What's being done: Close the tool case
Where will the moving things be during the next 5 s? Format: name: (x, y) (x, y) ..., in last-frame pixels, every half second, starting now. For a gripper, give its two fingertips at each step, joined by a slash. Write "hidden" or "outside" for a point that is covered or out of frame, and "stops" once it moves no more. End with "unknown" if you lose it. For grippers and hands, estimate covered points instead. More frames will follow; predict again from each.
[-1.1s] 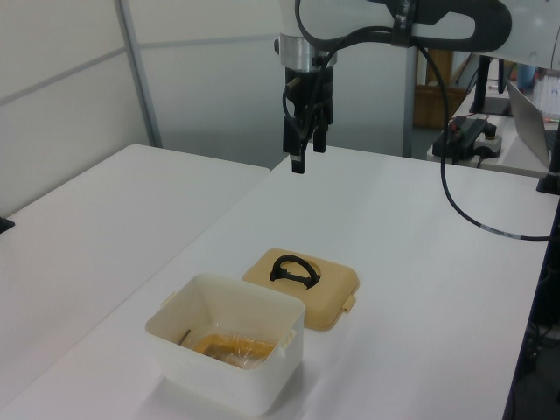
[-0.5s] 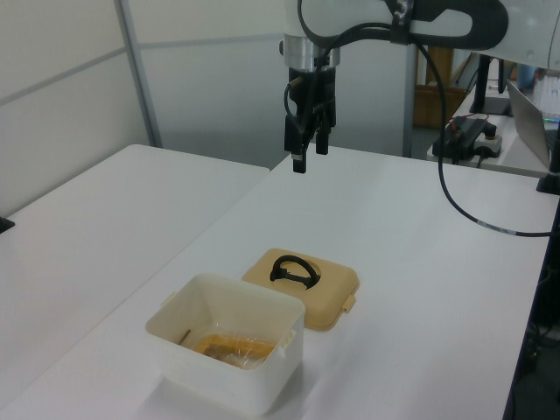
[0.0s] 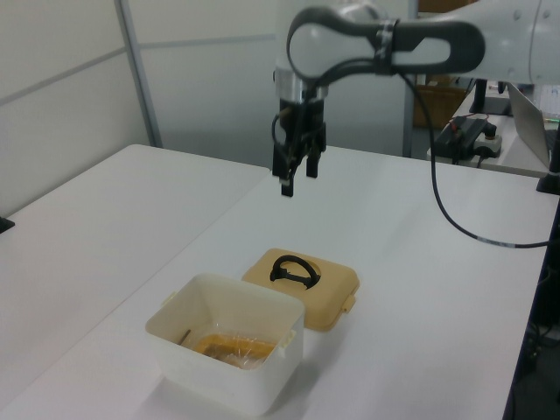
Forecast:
tan lid with black handle: (298, 287) (298, 287) (298, 287) (298, 287) (298, 287) (298, 288) (297, 290) (298, 275) (299, 248) (285, 243) (264, 255)
gripper: (311, 180)/(288, 197) (306, 211)/(283, 230) (305, 233)/(283, 253) (307, 240)/(286, 262) (309, 242)/(290, 266) (302, 258)/(288, 275) (295, 268)/(292, 271) (299, 256)/(297, 259) (299, 223)/(296, 226) (287, 208)/(284, 210) (264, 226)/(261, 228)

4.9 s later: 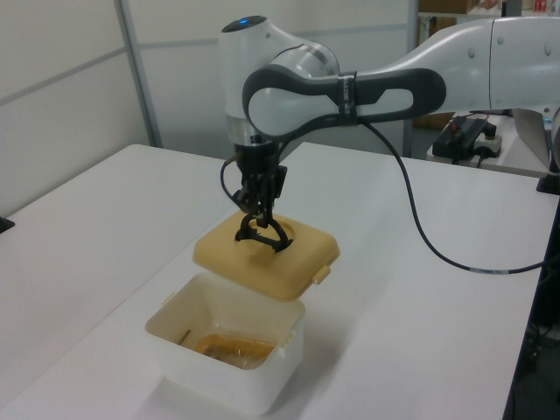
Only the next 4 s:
tan lid with black handle: (266, 252) (249, 272) (242, 297) (238, 309) (234, 320) stops
gripper: (267, 223)/(264, 225) (250, 240)/(246, 243) (241, 264)/(238, 268) (237, 274)/(234, 278) (232, 289)/(229, 293) (238, 281)/(221, 298) (253, 258)/(222, 292) (284, 206)/(256, 235) (326, 154)/(301, 179)

